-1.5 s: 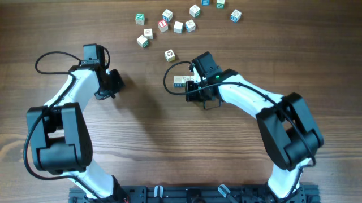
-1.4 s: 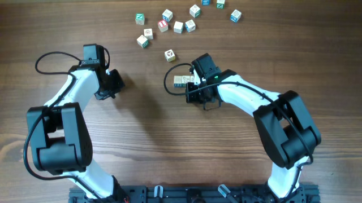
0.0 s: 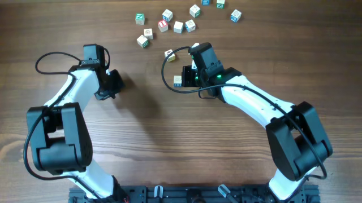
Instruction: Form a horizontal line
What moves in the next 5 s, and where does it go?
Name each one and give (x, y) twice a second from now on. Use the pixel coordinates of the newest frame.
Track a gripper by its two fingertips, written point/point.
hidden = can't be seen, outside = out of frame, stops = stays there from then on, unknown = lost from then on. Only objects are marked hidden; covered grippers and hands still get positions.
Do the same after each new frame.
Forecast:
robot's left gripper: (117, 90)/(117, 90) (117, 90)/(117, 90) (117, 90)/(117, 90) (110, 80)/(110, 80) (107, 100)/(109, 100) (92, 129)/(99, 128) (80, 139)/(115, 134) (80, 139)/(115, 134) (81, 143)/(115, 138) stops
robot's right gripper: (184, 74)/(184, 74) (187, 74)/(187, 74) (212, 69)/(212, 69) (228, 56)/(228, 56) (267, 63)/(268, 63) (286, 90)/(287, 90) (278, 108)/(278, 108) (289, 116)/(289, 116) (294, 115)/(295, 115) (289, 116)/(290, 116) (270, 116)/(299, 120)

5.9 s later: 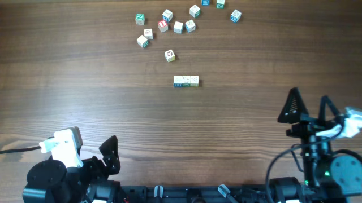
robot's left gripper: (81, 144)/(115, 138) (81, 144)/(115, 138) (81, 144)/(115, 138) (81, 144)/(115, 138) (81, 144)/(115, 138) (81, 144)/(115, 138) (81, 144)/(115, 138) (81, 144)/(115, 138) (81, 144)/(115, 138) (82, 143)/(115, 140) (107, 111)/(137, 116)
robot's right gripper: (293, 88)/(324, 94) (279, 96)/(306, 99) (276, 98)/(299, 105) (272, 100)/(300, 104) (268, 101)/(296, 104) (274, 99)/(300, 105) (265, 101)/(293, 103) stops

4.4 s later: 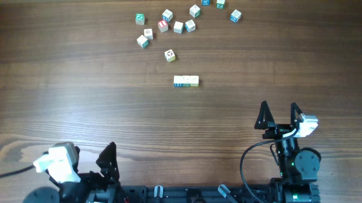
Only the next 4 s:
robot's left gripper: (80, 147)/(114, 143) (103, 114)/(134, 119) (114, 111)/(142, 116) (112, 106)/(141, 112) stops

